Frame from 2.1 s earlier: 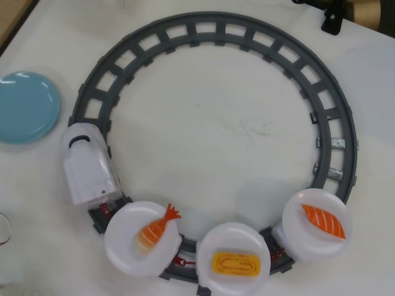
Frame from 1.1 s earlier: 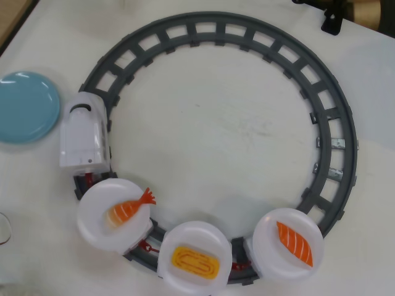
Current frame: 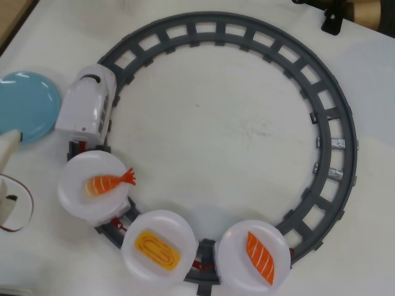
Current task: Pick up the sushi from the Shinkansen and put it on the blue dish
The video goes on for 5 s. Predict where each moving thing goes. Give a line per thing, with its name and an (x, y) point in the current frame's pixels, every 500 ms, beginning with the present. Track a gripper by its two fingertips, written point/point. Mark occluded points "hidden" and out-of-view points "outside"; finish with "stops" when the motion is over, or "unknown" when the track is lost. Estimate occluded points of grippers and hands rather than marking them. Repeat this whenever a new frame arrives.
shrimp sushi: (107, 184) (101, 170) (94, 161) (65, 163) (14, 164) (14, 164) (14, 164) (14, 164) (14, 164) hidden hidden
yellow egg sushi: (157, 250) (141, 241) (126, 231) (113, 219) (101, 206) (91, 190) (83, 175) (78, 159) (75, 147) hidden (83, 112)
salmon sushi: (260, 258) (241, 261) (223, 263) (204, 262) (186, 259) (168, 253) (152, 246) (137, 236) (122, 226) (110, 214) (100, 202)
white toy Shinkansen train: (87, 104) (92, 92) (98, 80) (105, 69) (114, 60) (124, 50) (135, 42) (148, 36) (161, 30) (174, 25) (187, 22)
white robot gripper: (19, 133)/(16, 198) (61, 142)/(49, 202) (93, 133)/(81, 180) (71, 148)/(70, 164) (26, 131)/(30, 147) (26, 135)/(27, 163) (63, 151)/(48, 202) (74, 171)/(65, 215) (66, 162)/(70, 196) (77, 119)/(82, 143) (74, 108)/(78, 128)

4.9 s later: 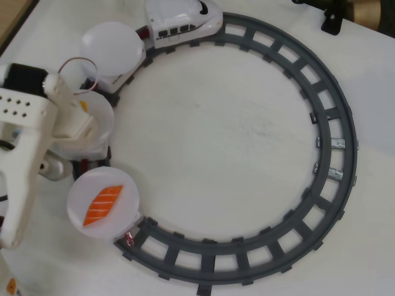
yellow egg sushi: (77, 116) (101, 101) (109, 89) (114, 78) (120, 68) (126, 60) (135, 51) (144, 43) (154, 35) (165, 29) (177, 25)
salmon sushi: (102, 205) (94, 191) (86, 175) (81, 158) (79, 141) (69, 150) hidden (17, 110) (17, 106) stops
white toy Shinkansen train: (183, 22) (197, 20) (212, 18) (224, 19) (236, 21) (247, 24) (260, 28) (272, 32) (285, 38) (296, 46) (306, 55)
white robot gripper: (75, 109)/(79, 128) (72, 106)/(75, 126) (15, 121)/(22, 129) outside (85, 120)/(81, 154) (73, 141)/(70, 158) outside (18, 103)/(13, 117) (18, 99)/(12, 113) (9, 91)/(14, 116) outside

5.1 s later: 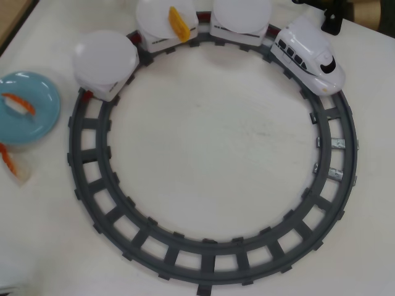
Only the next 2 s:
yellow egg sushi: (179, 24) (191, 21) (202, 19) (215, 18) (227, 20)
white toy Shinkansen train: (308, 57) (317, 67) (325, 78) (333, 92) (338, 106)
white robot gripper: outside (6, 164)/(11, 174) (3, 203)/(9, 210) outside outside

